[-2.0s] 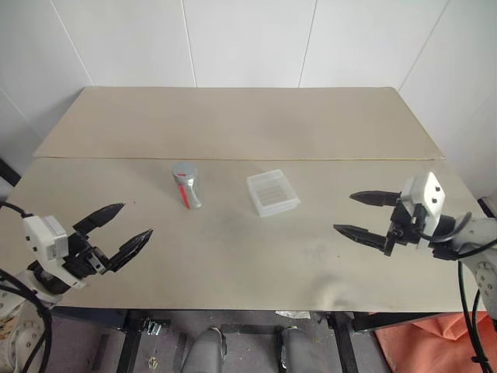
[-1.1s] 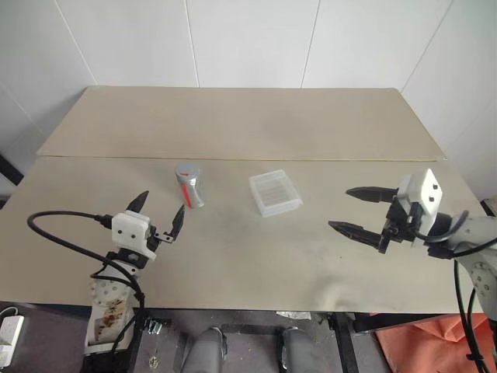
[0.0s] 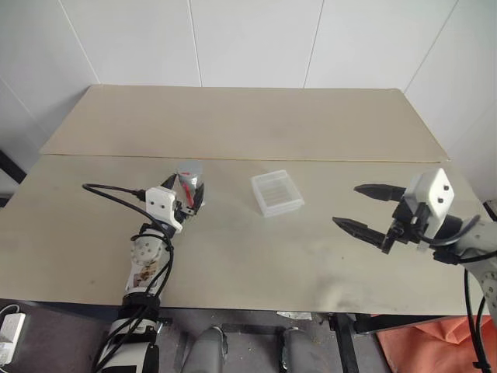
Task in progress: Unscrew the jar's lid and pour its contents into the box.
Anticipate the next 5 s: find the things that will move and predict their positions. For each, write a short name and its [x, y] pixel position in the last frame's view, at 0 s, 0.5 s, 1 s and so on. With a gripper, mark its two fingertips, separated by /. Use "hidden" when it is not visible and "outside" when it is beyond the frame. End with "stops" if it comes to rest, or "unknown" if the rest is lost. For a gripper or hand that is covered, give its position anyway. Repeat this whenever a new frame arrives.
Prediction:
silver jar with red stripe: [193, 186] [213, 182] [233, 179] [250, 177] [251, 181] [250, 180] [250, 186] [259, 207] [259, 204] [254, 194] [253, 191]
round grey lid: [189, 169] [210, 164] [231, 159] [248, 156] [248, 161] [248, 159] [249, 169] [258, 186] [257, 185] [253, 176] [252, 173]
left gripper: [177, 173]/[203, 183] [199, 171]/[222, 180] [220, 168]/[241, 178] [238, 167]/[257, 176] [240, 171]/[259, 182] [239, 169]/[258, 181] [239, 178]/[256, 194] [248, 196]/[268, 211] [248, 195]/[269, 209] [244, 184]/[261, 200] [242, 182]/[259, 198]
right gripper: [353, 189]/[332, 218] [318, 173]/[293, 198] [283, 157]/[254, 179] [256, 141]/[221, 160] [253, 141]/[220, 160] [252, 142]/[227, 158] [248, 152]/[228, 170] [241, 173]/[242, 202] [261, 159]/[257, 196] [267, 156]/[244, 190] [261, 153]/[230, 181]

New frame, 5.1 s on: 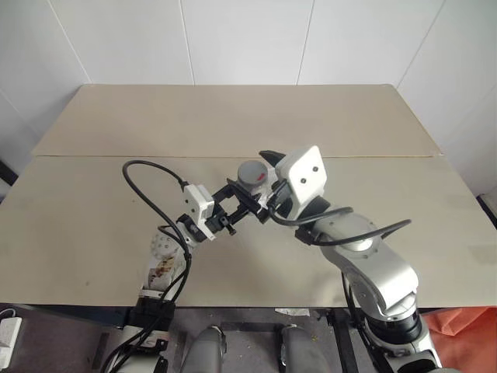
silver jar with red stripe: [253, 191] [257, 196] [261, 202] [266, 209] [264, 207] [260, 203] [259, 201] [258, 201] stops
round grey lid: [252, 173] [257, 178] [262, 183] [268, 189] [264, 189] [260, 186] [260, 184] [258, 183] [251, 182] stops
left gripper: [242, 183]/[259, 198] [246, 187]/[264, 203] [251, 193]/[269, 208] [256, 198]/[277, 213] [253, 197]/[273, 211] [249, 195]/[267, 209] [247, 194]/[266, 208] [246, 192]/[265, 207] stops
right gripper: [259, 152]/[227, 180] [260, 159]/[236, 185] [259, 165]/[245, 193] [256, 174]/[258, 204] [267, 159]/[269, 196] [262, 153]/[249, 192] [258, 156]/[235, 192] [274, 157]/[249, 191] [296, 155]/[270, 184] [256, 148]/[231, 180] [272, 153]/[247, 183]

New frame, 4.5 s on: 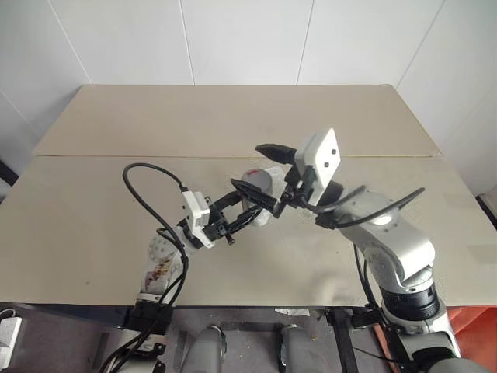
silver jar with red stripe: [256, 200] [254, 200] [253, 200] [252, 200] [254, 201] [256, 202] [255, 202] [254, 201] [248, 198] [239, 187] [233, 168]
round grey lid: [256, 182] [254, 182] [252, 182] [251, 183] [254, 184] [255, 185] [276, 186] [311, 185] [346, 218] [343, 246] [346, 246]
left gripper: [245, 192]/[264, 206] [244, 192]/[263, 205] [242, 191]/[261, 204] [242, 191]/[260, 204] [244, 193]/[262, 207] [245, 194]/[263, 209] [245, 194]/[262, 208] [244, 194]/[262, 207] [238, 191]/[257, 204] [230, 180]/[248, 193] [228, 161]/[241, 171]
right gripper: [256, 148]/[231, 180] [272, 153]/[247, 183] [288, 158]/[263, 187] [295, 165]/[271, 194] [261, 168]/[237, 202] [257, 166]/[234, 196] [277, 168]/[257, 190] [313, 170]/[292, 185] [349, 208]/[328, 216] [342, 225]/[320, 238] [342, 186]/[313, 203]

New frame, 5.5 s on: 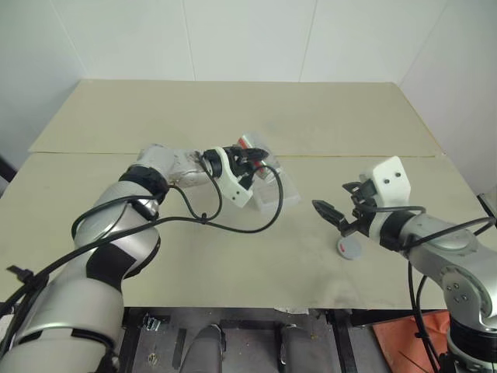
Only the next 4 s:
silver jar with red stripe: [259, 158] [267, 161] [268, 156] [270, 154] [273, 151] [265, 134] [221, 134] [202, 175] [203, 187]
left gripper: [262, 152]/[269, 154] [271, 161]/[276, 165] [272, 157]/[278, 160] [274, 154]/[280, 157] [276, 152]/[282, 155] [267, 133]/[275, 136] [212, 126]/[229, 136] [193, 170]/[211, 174] [193, 183]/[214, 188]
right gripper: [342, 186]/[312, 200] [348, 186]/[317, 200] [347, 188]/[316, 202] [346, 191]/[316, 204] [346, 194]/[315, 207] [348, 195]/[317, 208] [345, 193]/[314, 206] [338, 192]/[308, 206] [336, 194]/[308, 207]

